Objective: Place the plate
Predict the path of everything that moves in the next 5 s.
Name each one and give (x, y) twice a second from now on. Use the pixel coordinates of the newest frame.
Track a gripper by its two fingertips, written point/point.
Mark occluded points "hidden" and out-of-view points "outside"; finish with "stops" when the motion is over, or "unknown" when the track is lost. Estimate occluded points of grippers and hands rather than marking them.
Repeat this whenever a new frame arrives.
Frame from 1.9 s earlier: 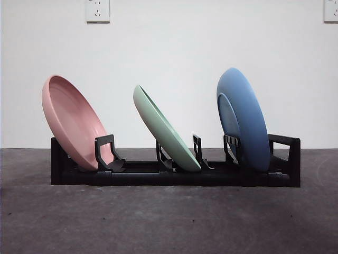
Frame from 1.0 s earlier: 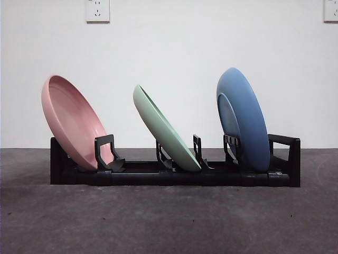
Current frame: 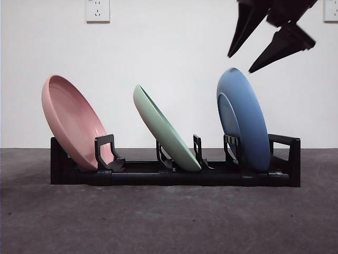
blue plate: (243, 120) (240, 117) (257, 45) (289, 8) (257, 64) (191, 168) (160, 197) (157, 210) stops
left gripper: outside outside outside outside outside outside outside outside (4, 43)/(39, 30) (27, 74)/(60, 73) (44, 80)/(56, 82)
right gripper: (229, 57)/(250, 72) (221, 76)/(226, 76) outside outside (226, 19)/(235, 11) (146, 165)/(154, 156) (122, 208)/(133, 195) (125, 196)/(151, 175) outside outside outside

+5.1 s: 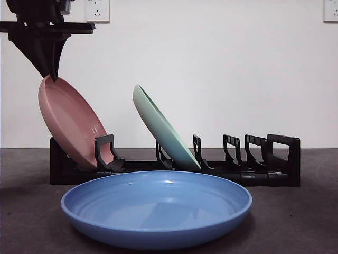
pink plate: (76, 123) (57, 86) (24, 58) (5, 75) (21, 97) (56, 137) (96, 179) (147, 194) (154, 198) stops
left gripper: (48, 80)/(54, 81) (31, 46)/(36, 48) outside outside outside outside (25, 145)/(34, 142) (71, 170)/(78, 168) (52, 162)/(79, 145) (0, 71)/(23, 58) outside

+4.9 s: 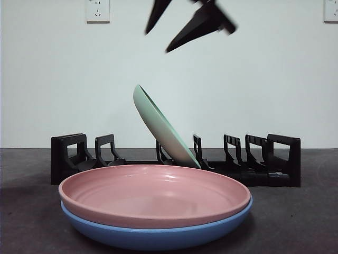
green plate: (166, 129) (166, 129) (166, 128) (156, 81) (145, 34) (167, 80) (160, 165) (145, 191) (151, 191) (154, 191) (154, 191)
right gripper: (146, 34)/(166, 52) (127, 78)/(145, 89) (132, 87)/(141, 89) outside outside (131, 72)/(138, 64) (130, 182)/(136, 172) (113, 221)/(124, 206) (105, 116)/(130, 106) (181, 47)/(202, 44) (265, 20)/(272, 22)

